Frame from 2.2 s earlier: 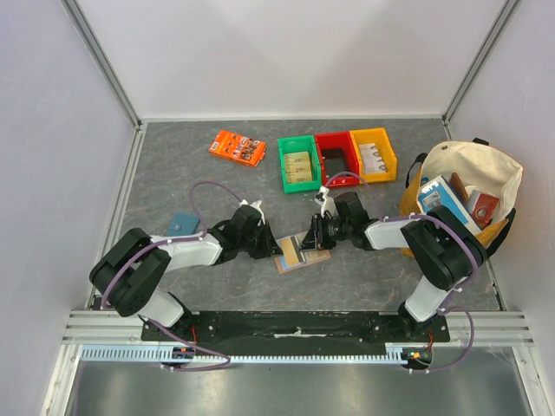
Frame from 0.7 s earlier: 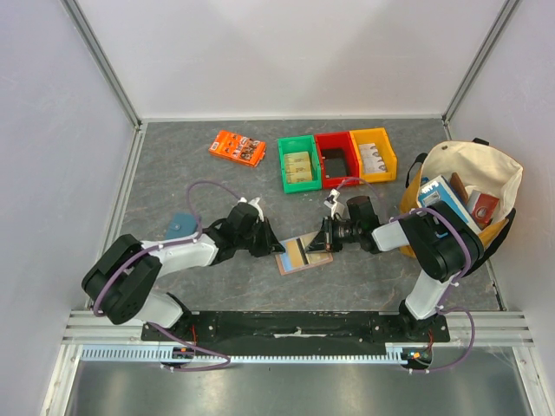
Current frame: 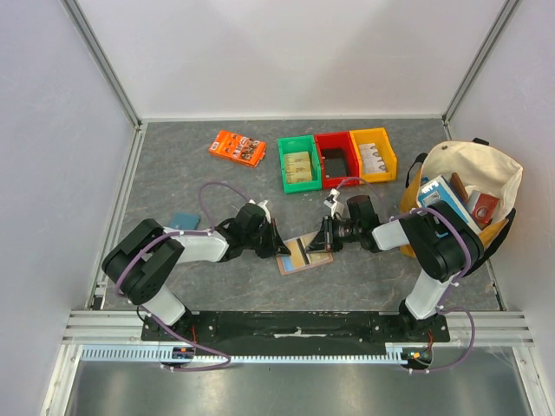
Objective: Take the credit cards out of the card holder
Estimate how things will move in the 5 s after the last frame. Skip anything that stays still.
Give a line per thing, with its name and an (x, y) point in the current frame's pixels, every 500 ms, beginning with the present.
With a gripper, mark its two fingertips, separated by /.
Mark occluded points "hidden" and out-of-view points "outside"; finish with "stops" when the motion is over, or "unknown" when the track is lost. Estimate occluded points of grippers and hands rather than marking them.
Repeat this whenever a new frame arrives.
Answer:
gold credit card: (298, 253) (298, 253) (303, 250) (309, 238) (314, 223) (315, 216) (317, 214) (311, 205) (297, 196) (287, 193) (289, 188)
robot's left gripper: (289, 253)/(289, 253) (289, 253)/(289, 253) (288, 254)/(288, 254) (281, 255)/(281, 255) (276, 229)/(293, 239) (300, 226)/(314, 249) (316, 224)/(318, 227) (310, 217)/(310, 217) (273, 199)/(273, 199) (278, 201)/(278, 201) (282, 199)/(282, 199)
robot's right gripper: (306, 251)/(306, 251) (305, 251)/(306, 251) (305, 250)/(305, 250) (317, 238)/(317, 238) (319, 223)/(319, 223) (321, 216)/(321, 216) (323, 214)/(323, 214) (320, 194)/(335, 195) (314, 189)/(326, 179) (304, 191)/(309, 181) (302, 185)/(302, 184)

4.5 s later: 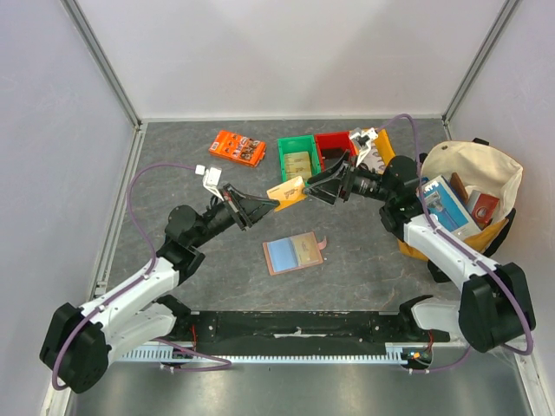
gold credit card: (287, 193) (289, 188) (301, 175) (351, 137) (379, 127) (377, 143) (375, 160) stops
robot's left gripper: (278, 201)/(278, 201) (282, 198)/(282, 198) (263, 185)/(274, 189) (209, 181)/(237, 181) (196, 192)/(225, 190) (194, 194)/(223, 193) (199, 196)/(228, 196) (215, 203)/(241, 205) (249, 224)/(273, 229) (262, 243)/(284, 249) (260, 252)/(279, 256)
robot's right gripper: (304, 190)/(308, 180) (302, 185)/(302, 184) (305, 168)/(305, 168) (359, 134)/(359, 134) (386, 123)/(386, 123) (372, 149)/(372, 149) (371, 155)/(384, 157) (357, 136)/(378, 136) (316, 192)/(331, 190) (309, 231)/(319, 229) (308, 241)/(315, 240)

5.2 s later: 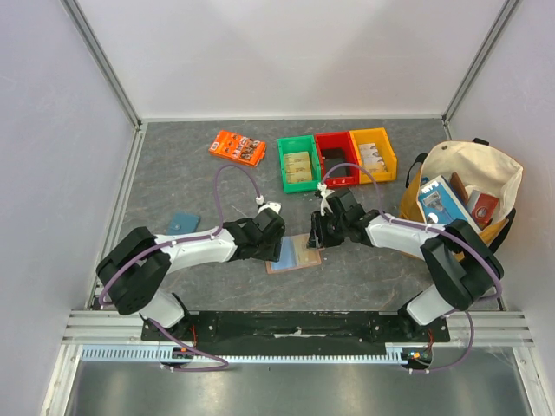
gold credit card: (305, 250) (305, 250) (304, 249) (302, 251) (306, 253) (310, 254) (311, 254) (307, 254) (301, 255) (292, 260) (292, 258)
robot's left gripper: (263, 252)/(278, 255) (266, 252)/(277, 254) (268, 253)/(278, 254) (270, 256)/(279, 257) (268, 259)/(276, 260) (269, 259)/(277, 259) (271, 259)/(279, 259) (271, 259)/(279, 259) (271, 259)/(279, 259) (260, 259)/(270, 258) (279, 253)/(285, 252)
robot's right gripper: (308, 245)/(315, 244) (309, 247)/(313, 246) (303, 244)/(308, 242) (293, 245)/(299, 243) (290, 248)/(303, 244) (299, 243)/(318, 236) (303, 246)/(317, 242) (304, 248)/(312, 245) (293, 242)/(300, 240) (282, 247)/(288, 245) (300, 248)/(303, 247)

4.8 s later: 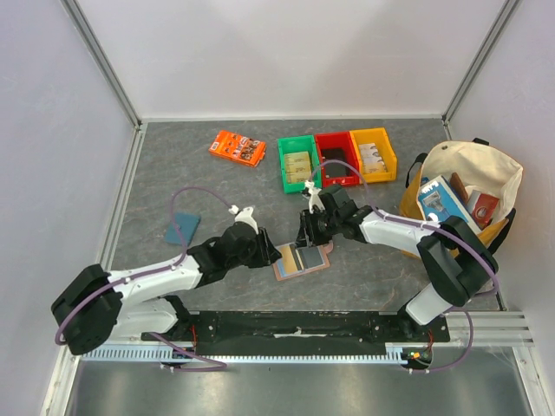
gold credit card: (292, 258) (292, 258) (290, 258) (293, 256) (296, 256) (297, 256) (300, 252) (310, 240) (312, 225) (312, 220) (313, 216)
robot's left gripper: (272, 255)/(280, 254) (282, 256)/(283, 256) (281, 256)/(281, 256) (281, 256)/(281, 256) (280, 256)/(280, 256) (280, 256)/(280, 256) (278, 257)/(278, 257) (270, 255)/(273, 254) (273, 221)/(295, 239) (297, 229)/(309, 248) (308, 225)/(311, 230)
robot's right gripper: (295, 246)/(300, 245) (299, 250)/(301, 250) (299, 255)/(299, 255) (298, 253)/(298, 253) (306, 254)/(306, 254) (301, 253)/(303, 254) (307, 249)/(307, 249) (317, 237)/(317, 237) (318, 224)/(318, 224) (318, 218)/(318, 218) (318, 216)/(318, 216)

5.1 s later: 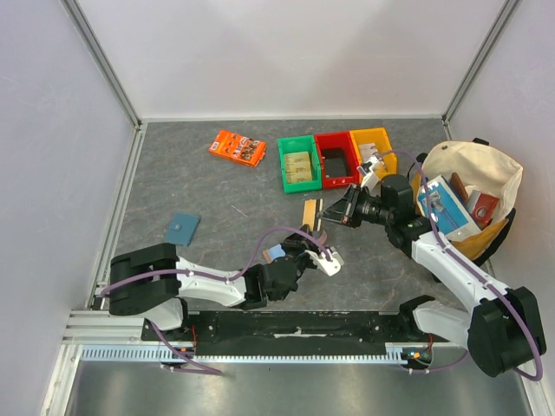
gold credit card: (313, 216) (310, 216) (286, 211) (277, 208) (282, 207) (283, 205) (285, 195) (296, 168) stops
robot's left gripper: (309, 225)/(310, 227) (304, 223)/(304, 223) (268, 213)/(268, 213) (270, 218)/(270, 218) (275, 217)/(275, 217) (274, 217)/(274, 217) (254, 213)/(268, 216) (212, 198)/(242, 200) (205, 201)/(237, 206) (210, 203)/(240, 209) (237, 216)/(264, 222)
robot's right gripper: (318, 215)/(318, 215) (316, 205)/(321, 207) (314, 197)/(322, 193) (304, 204)/(308, 196) (294, 211)/(295, 208) (294, 210)/(294, 210) (296, 203)/(296, 203) (307, 168)/(307, 168) (302, 166)/(302, 166) (302, 172)/(314, 172) (316, 184)/(334, 182)

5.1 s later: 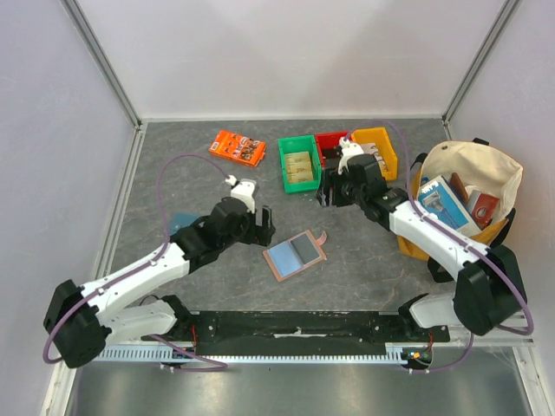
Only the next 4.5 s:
robot's left gripper: (248, 223)/(274, 229) (273, 244)/(293, 249) (269, 254)/(283, 258) (271, 254)/(281, 257) (272, 254)/(281, 257) (267, 257)/(276, 258) (262, 250)/(271, 249) (274, 251)/(283, 251) (277, 253)/(280, 253) (276, 253)/(276, 253)
robot's right gripper: (317, 195)/(335, 192) (316, 232)/(325, 229) (310, 242)/(317, 240) (311, 249)/(316, 247) (308, 249)/(312, 248) (296, 255)/(300, 253) (294, 257)/(301, 253) (310, 237)/(320, 232) (293, 245)/(298, 242) (294, 247)/(297, 246)

